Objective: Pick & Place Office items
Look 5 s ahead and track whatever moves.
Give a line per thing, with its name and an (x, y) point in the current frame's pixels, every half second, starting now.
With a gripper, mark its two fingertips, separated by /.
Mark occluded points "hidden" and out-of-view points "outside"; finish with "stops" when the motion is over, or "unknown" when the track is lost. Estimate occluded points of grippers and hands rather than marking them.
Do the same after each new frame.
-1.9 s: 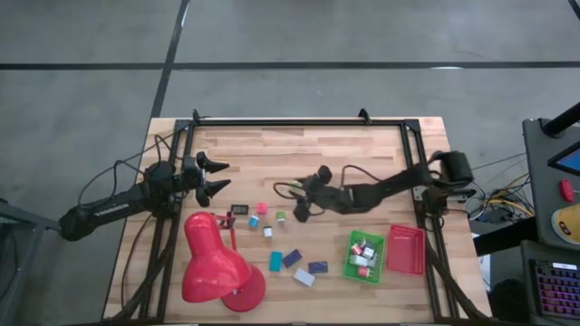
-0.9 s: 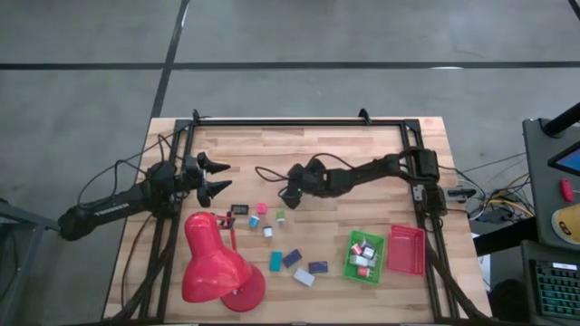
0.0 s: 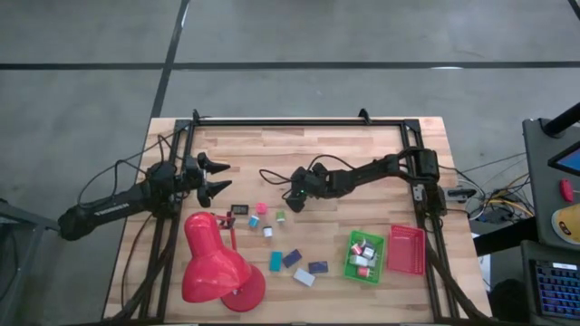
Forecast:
robot's right gripper: (293, 189)/(299, 181) (294, 188)/(298, 183) (295, 189)/(299, 183) (297, 189)/(300, 182) (324, 203)/(326, 195) (357, 241)/(356, 233) (368, 252)/(367, 243) (365, 248)/(364, 240) stops

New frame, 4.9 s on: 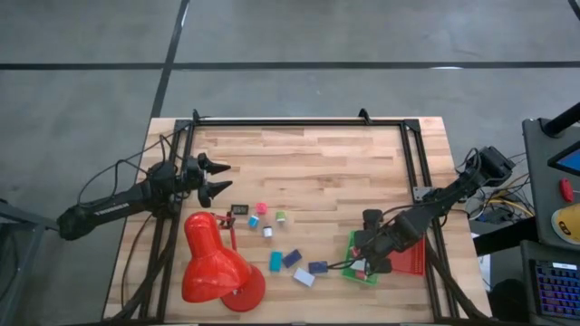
green and white stamp: (281, 217) (281, 217) (281, 217) (281, 217) (281, 217) (281, 217) (269, 214) (269, 214) (268, 215) (268, 216) (265, 218)
robot's right gripper: (364, 251)/(362, 238) (349, 241)/(347, 227) (308, 221)/(310, 207) (291, 215)/(293, 203) (290, 215)/(290, 203) (285, 215)/(285, 204) (281, 218)/(281, 206) (277, 218)/(276, 206) (277, 223)/(272, 212) (273, 222)/(268, 211) (269, 222)/(264, 211)

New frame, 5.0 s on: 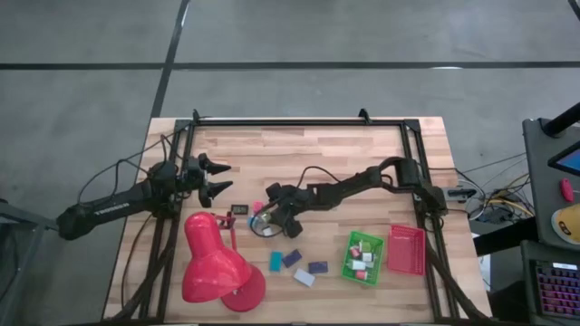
green and white stamp: (265, 218) (265, 218) (265, 219) (265, 219) (282, 206) hidden hidden hidden hidden hidden hidden
robot's right gripper: (269, 222)/(264, 211) (270, 222)/(265, 211) (269, 220)/(266, 213) (270, 219)/(267, 213) (285, 210)/(283, 203) (326, 214)/(326, 207) (353, 244)/(352, 236) (358, 250)/(357, 242) (362, 258)/(360, 250) stops

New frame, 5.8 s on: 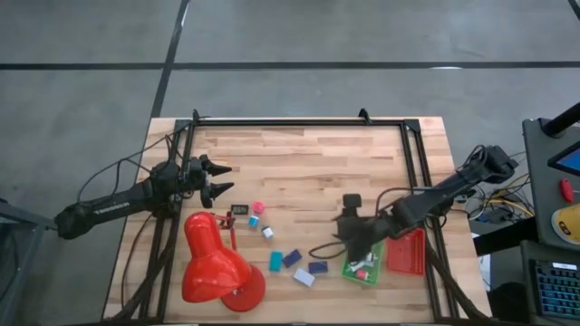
robot's right gripper: (331, 233)/(331, 221) (309, 207)/(313, 196) (300, 205)/(302, 195) (285, 209)/(286, 198) (273, 209)/(274, 198) (264, 212)/(265, 201) (260, 214)/(261, 204) (257, 212)/(257, 202) (257, 212)/(258, 203) (257, 211)/(258, 204) (263, 206)/(263, 198)

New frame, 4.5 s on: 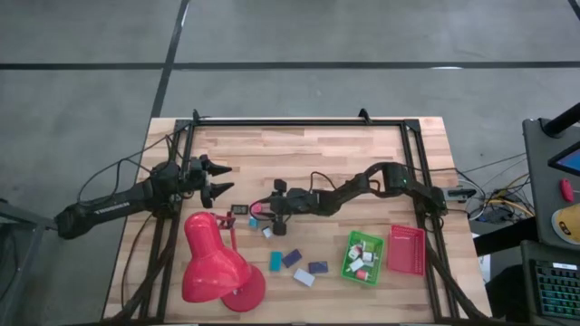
pink stamp: (256, 208) (261, 203) (306, 201) (342, 221) (363, 250) (366, 263) (365, 266) stops
robot's right gripper: (257, 211)/(258, 204) (263, 206)/(263, 198) (307, 203)/(307, 194) (351, 225)/(350, 217) (367, 256)/(364, 247) (370, 271)/(367, 262) (370, 272)/(366, 262) (369, 273)/(365, 261) (366, 273)/(361, 262) (335, 238)/(331, 225) (292, 216)/(294, 205)

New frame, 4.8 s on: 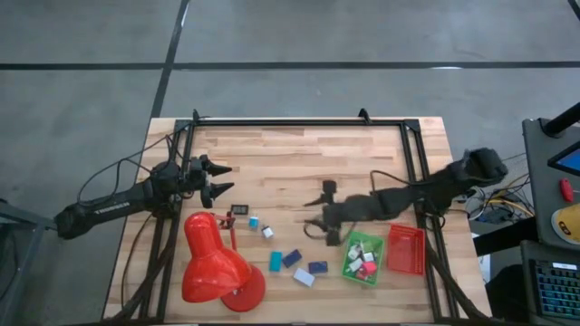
robot's right gripper: (303, 220)/(303, 207) (286, 220)/(288, 208) (274, 230)/(274, 218) (265, 238)/(264, 226) (263, 239)/(261, 227) (261, 239)/(259, 227) (264, 236)/(262, 225) (264, 236)/(262, 226) (264, 236)/(263, 226) (266, 235)/(264, 226) (275, 229)/(273, 219)

